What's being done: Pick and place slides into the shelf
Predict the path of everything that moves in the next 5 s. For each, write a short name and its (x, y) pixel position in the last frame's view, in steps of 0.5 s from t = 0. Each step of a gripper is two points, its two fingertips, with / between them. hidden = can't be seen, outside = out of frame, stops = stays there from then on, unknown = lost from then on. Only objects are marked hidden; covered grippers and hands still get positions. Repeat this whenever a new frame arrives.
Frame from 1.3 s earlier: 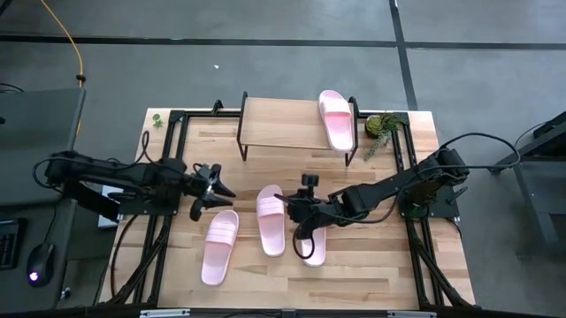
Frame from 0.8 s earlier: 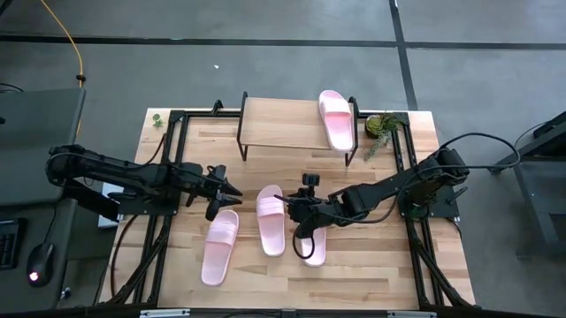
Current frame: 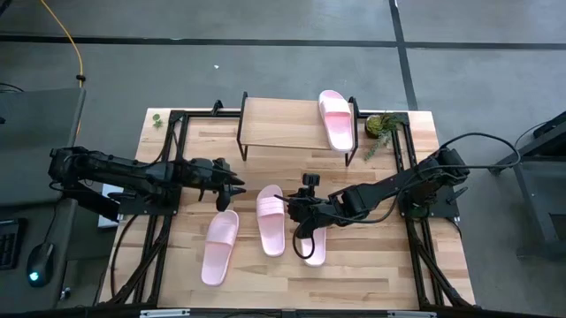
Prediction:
pink slide sandal: (271, 220) (271, 220) (271, 220) (271, 220) (271, 220) (272, 227) (272, 231) (272, 231) stops
robot's left gripper: (245, 184)/(246, 190) (253, 189)/(253, 194) (256, 191)/(256, 196) (258, 189)/(258, 196) (262, 190)/(262, 198) (271, 203)/(270, 210) (270, 210)/(268, 216) (270, 213)/(267, 219) (268, 216)/(268, 217) (271, 216)/(271, 217) (273, 218)/(273, 218)

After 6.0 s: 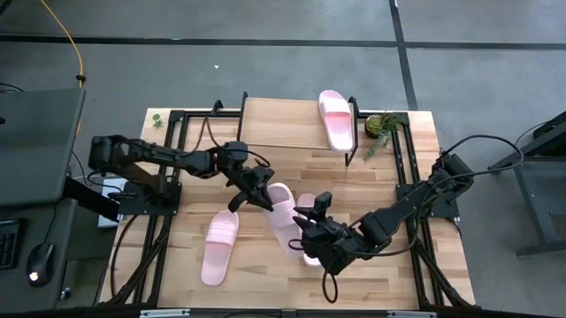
pink slide sandal: (285, 220) (283, 214) (283, 208) (284, 208) (284, 210) (284, 212) (284, 213) (285, 211) (286, 207) (287, 197) (293, 168)
robot's left gripper: (273, 209)/(273, 209) (266, 201)/(266, 201) (269, 195)/(269, 196) (269, 195)/(269, 196) (269, 201)/(268, 202) (269, 200)/(269, 201) (269, 200)/(269, 201) (271, 197)/(267, 203) (270, 182)/(266, 193) (254, 182)/(249, 193) (254, 180)/(249, 192)
robot's right gripper: (294, 215)/(295, 208) (295, 214)/(296, 207) (287, 216)/(288, 211) (286, 215)/(287, 210) (284, 204)/(285, 199) (284, 202)/(284, 201) (283, 203)/(283, 203) (284, 202)/(284, 202) (285, 202)/(285, 202) (292, 186)/(292, 186) (300, 150)/(300, 150)

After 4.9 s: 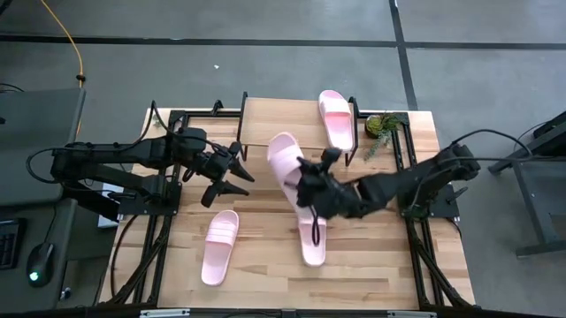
pink slide sandal: (291, 174) (300, 144) (302, 125) (305, 115) (306, 114) (307, 115) (310, 117) (312, 119) (313, 121) stops
robot's left gripper: (254, 182)/(249, 193) (255, 178)/(250, 190) (256, 170)/(254, 182) (255, 172)/(252, 183) (255, 169)/(253, 181) stops
robot's right gripper: (298, 158)/(298, 158) (304, 126)/(304, 126) (307, 104)/(307, 104) (311, 96)/(311, 96) (311, 96)/(311, 96) (314, 100)/(314, 100) (319, 102)/(319, 102) (318, 106)/(318, 106) (319, 110)/(320, 109) stops

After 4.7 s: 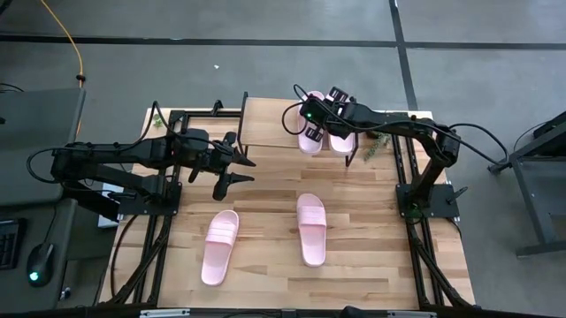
robot's right gripper: (319, 112)/(322, 107) (318, 116)/(321, 111) (318, 117)/(321, 111) (326, 115)/(329, 110) (323, 120)/(326, 114) (323, 118)/(327, 113) (324, 115)/(328, 109) (322, 123)/(325, 117) (323, 125)/(325, 120) (327, 116)/(330, 111) (323, 122)/(326, 117)

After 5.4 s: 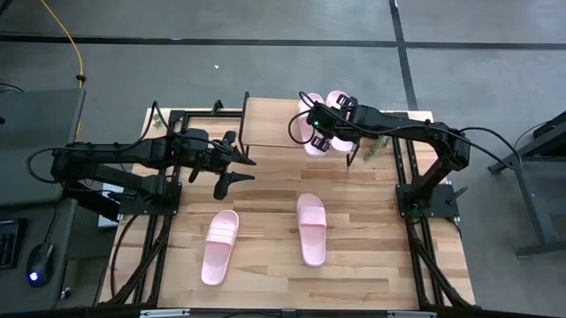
robot's left gripper: (256, 165)/(254, 177) (256, 164)/(254, 176) (256, 164)/(254, 176) (255, 165)/(254, 176) (255, 166)/(253, 177) (250, 176)/(248, 187) (243, 187)/(240, 197) (244, 188)/(240, 198) (240, 196)/(236, 206) (229, 206)/(225, 216) (232, 210)/(229, 219)
robot's right gripper: (324, 123)/(327, 118) (327, 124)/(331, 117) (317, 152)/(319, 145) (311, 180)/(313, 172) (311, 198)/(314, 190) (310, 204)/(313, 196) (306, 215)/(309, 207) (309, 218)/(311, 210) (308, 218)/(310, 210) (308, 218)/(310, 210) (307, 212)/(309, 204)

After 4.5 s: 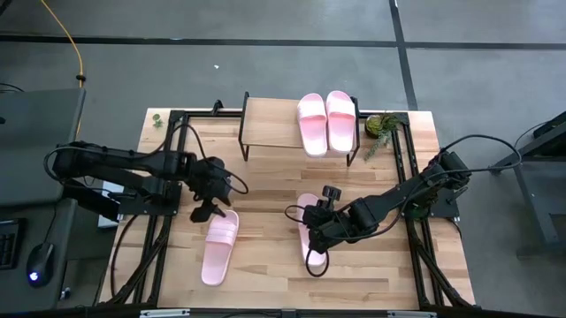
robot's left gripper: (229, 206)/(225, 216) (232, 210)/(229, 219) (229, 223)/(225, 233) (229, 231)/(224, 243) (225, 241)/(221, 253) (225, 242)/(223, 253) (222, 237)/(220, 248) (224, 234)/(222, 245) (224, 235)/(222, 246) (225, 230)/(225, 240) (224, 227)/(224, 234)
robot's right gripper: (308, 218)/(310, 210) (307, 212)/(309, 204) (307, 212)/(309, 204) (306, 211)/(308, 203) (301, 216)/(303, 208) (298, 225)/(300, 216) stops

